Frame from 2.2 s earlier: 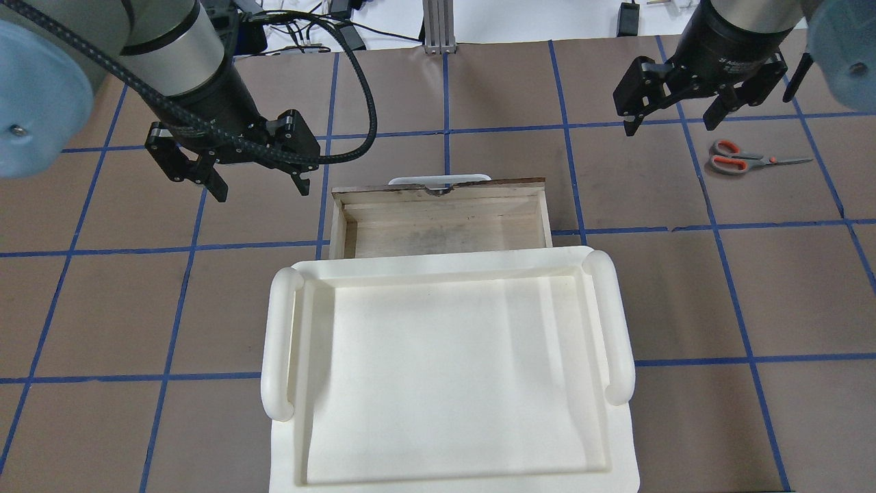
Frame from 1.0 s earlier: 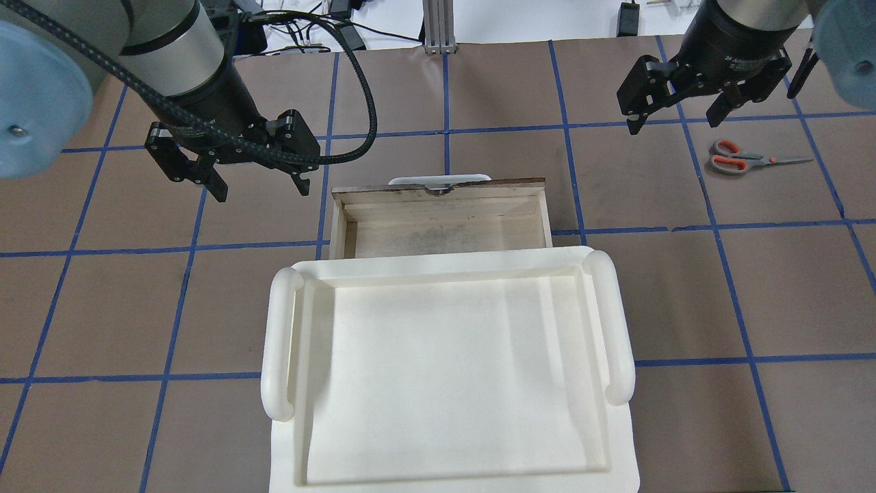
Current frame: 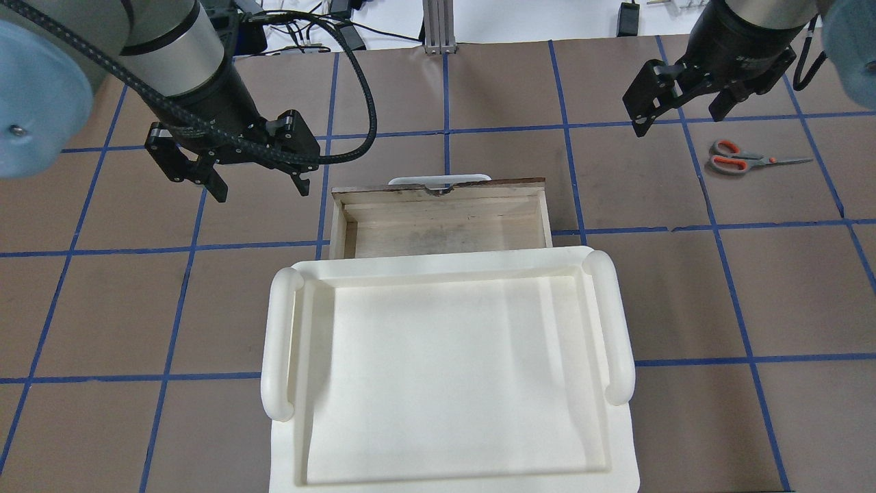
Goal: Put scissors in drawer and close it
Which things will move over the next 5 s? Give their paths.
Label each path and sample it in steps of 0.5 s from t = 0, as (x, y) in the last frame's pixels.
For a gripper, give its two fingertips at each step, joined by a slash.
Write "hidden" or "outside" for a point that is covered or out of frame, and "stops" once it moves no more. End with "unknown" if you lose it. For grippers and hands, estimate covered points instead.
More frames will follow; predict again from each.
robot's right gripper: (641, 128)/(712, 114) (697, 124)/(754, 94) (776, 132)/(805, 88) (801, 143)/(809, 98) (792, 159)/(788, 116) (782, 166)/(771, 125) (777, 167)/(764, 128) (772, 173)/(759, 135) (771, 175)/(758, 141) (772, 175)/(761, 148) (774, 164)/(769, 153)

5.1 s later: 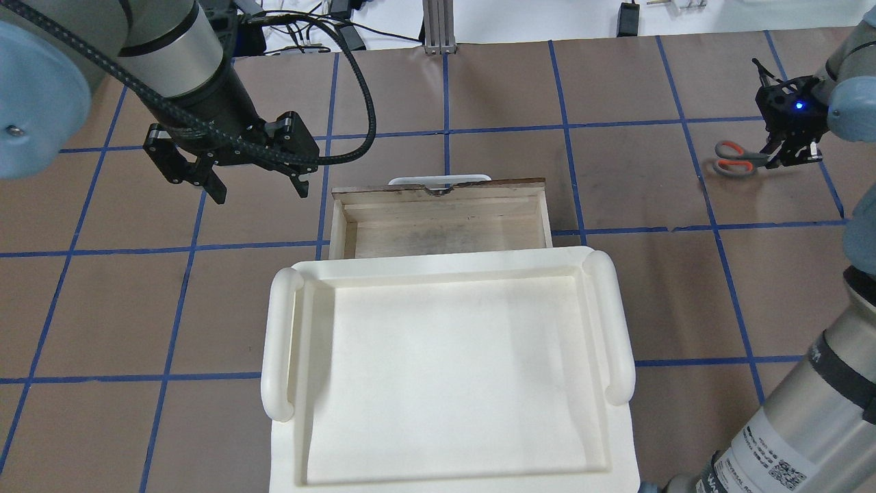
scissors with orange and grey handles: (758, 159) (735, 134) (689, 120) (592, 134) (497, 174) (454, 206) (432, 224) (431, 240) stops
robot's right gripper: (776, 160)/(771, 149) (772, 136)/(766, 124) (717, 122)/(711, 109) (611, 140)/(606, 126) (509, 185)/(506, 170) (474, 215)/(471, 200) (449, 231)/(447, 216) (445, 237)/(443, 222) (443, 245)/(441, 205) (461, 194)/(499, 152) (517, 149)/(581, 129)

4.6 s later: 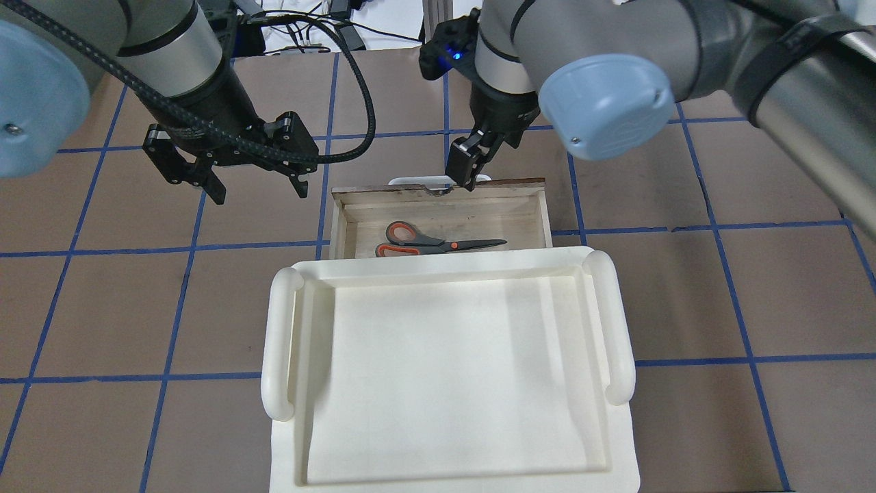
robot's left gripper: (225, 196)/(301, 190) (226, 196)/(301, 190) (226, 197)/(301, 191) (227, 197)/(302, 191) (238, 175)/(310, 166) (295, 127)/(357, 113) (362, 118)/(415, 106) (398, 157)/(447, 148) (405, 186)/(456, 179) (405, 219)/(459, 215) (401, 255)/(458, 251)
robot's right gripper: (470, 183)/(513, 144) (520, 147)/(585, 128) (554, 132)/(626, 123) (582, 140)/(658, 136) (596, 139)/(673, 134) (603, 135)/(681, 129) (605, 135)/(684, 129) (602, 138)/(682, 135) (601, 145)/(680, 142) stops

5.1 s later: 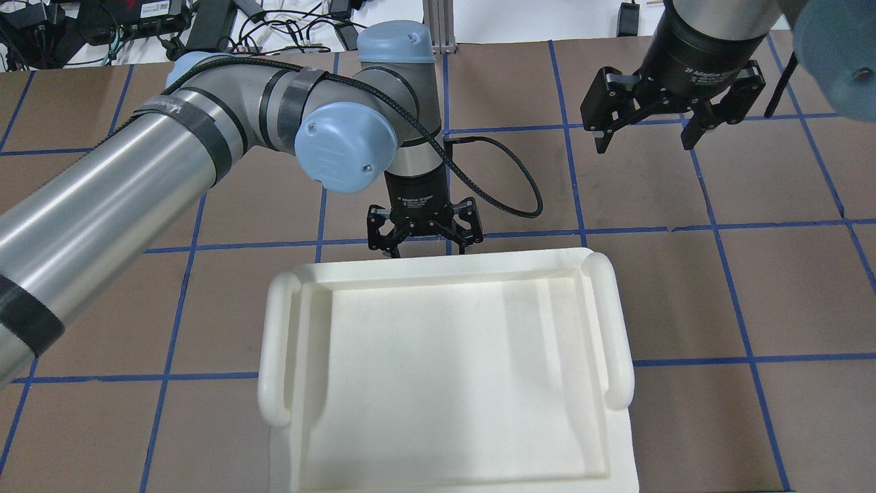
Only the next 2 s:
robot's left gripper: (398, 265)/(456, 261) (393, 267)/(452, 263) (392, 200)/(452, 196) (322, 176)/(393, 175) (234, 199)/(310, 190)

